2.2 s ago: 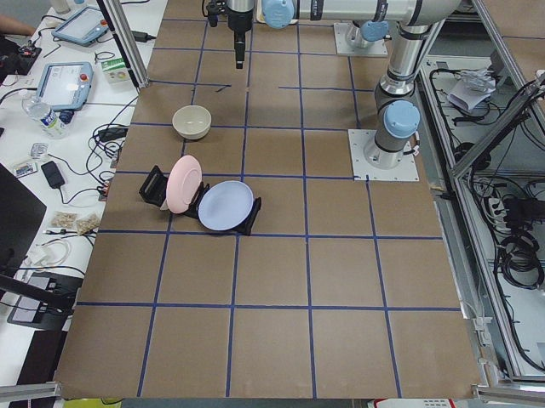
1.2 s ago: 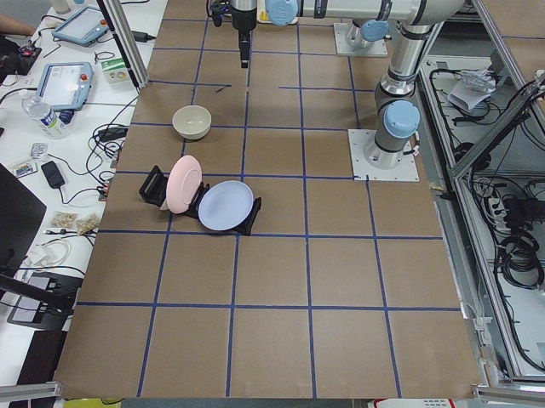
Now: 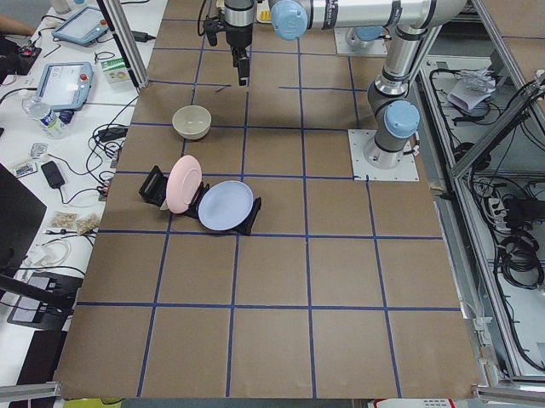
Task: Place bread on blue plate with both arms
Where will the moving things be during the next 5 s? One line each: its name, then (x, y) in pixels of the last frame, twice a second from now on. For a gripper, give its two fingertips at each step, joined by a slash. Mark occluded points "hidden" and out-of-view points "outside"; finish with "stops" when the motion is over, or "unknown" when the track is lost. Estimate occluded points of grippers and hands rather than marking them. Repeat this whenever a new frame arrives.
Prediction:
blue plate: (226, 205) (226, 205) (226, 205) (226, 205) (226, 205) (226, 205) (226, 206) (226, 206) (228, 206) (233, 205) (237, 184)
robot's left gripper: (242, 86)/(237, 69) (249, 132)/(233, 115) (251, 178)/(232, 162) (256, 195)/(238, 180) (260, 207)/(244, 195) (250, 221)/(234, 209) (246, 229)/(235, 220) (244, 227)/(239, 223) (243, 223)/(243, 223) (250, 221)/(250, 221) (253, 215)/(253, 215)
robot's right gripper: (260, 5)/outside (259, 8)/outside (255, 10)/(256, 0) (259, 8)/outside (265, 15)/(266, 6) (273, 16)/(273, 7) (276, 20)/(277, 11) (275, 21)/(275, 13) (274, 21)/(274, 16) (273, 16)/(273, 15) (271, 9)/(271, 8)

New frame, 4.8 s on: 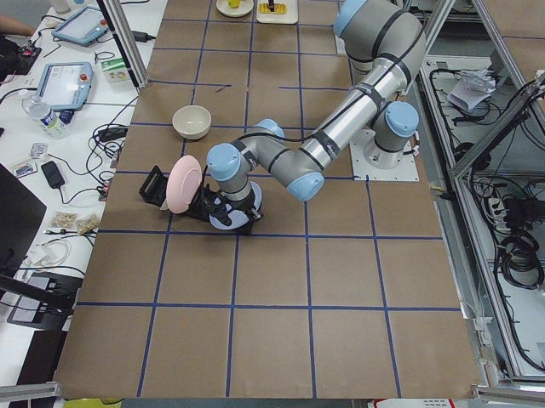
blue plate: (235, 205) (239, 163) (244, 120) (244, 80) (244, 72) (246, 84) stops
yellow ridged bread: (272, 8) hidden hidden hidden (253, 1) (249, 5) (249, 17) (250, 30) (250, 54) (250, 74) (251, 83)
robot's left gripper: (252, 218)/(252, 218) (259, 206)/(259, 206) (261, 155)/(261, 155) (247, 96)/(247, 96) (244, 90)/(244, 90) (246, 98)/(246, 98) (244, 103)/(244, 98) (243, 94)/(245, 76) (251, 69)/(253, 51) (246, 60)/(248, 42) (246, 59)/(247, 42)
robot's right gripper: (273, 13)/(273, 12) (267, 4)/(267, 2) outside (259, 0)/outside (254, 4)/(254, 3) (251, 9)/(251, 8) (248, 19)/(248, 18) (250, 34)/(250, 33) (248, 56)/(248, 55) (251, 81)/(251, 79) (250, 86)/(252, 81)

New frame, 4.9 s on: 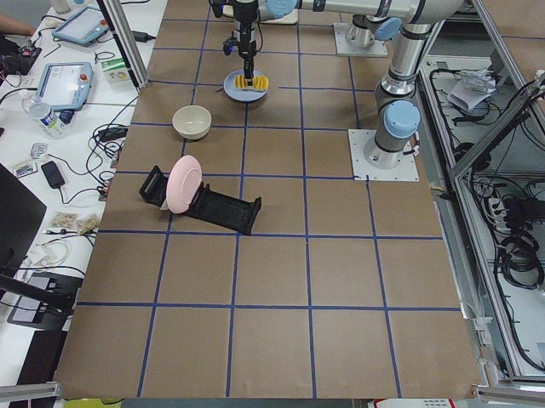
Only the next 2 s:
robot's right gripper: (251, 86)/(252, 82) (244, 82)/(246, 72) (237, 52)/(238, 42) (249, 13)/(248, 2) outside

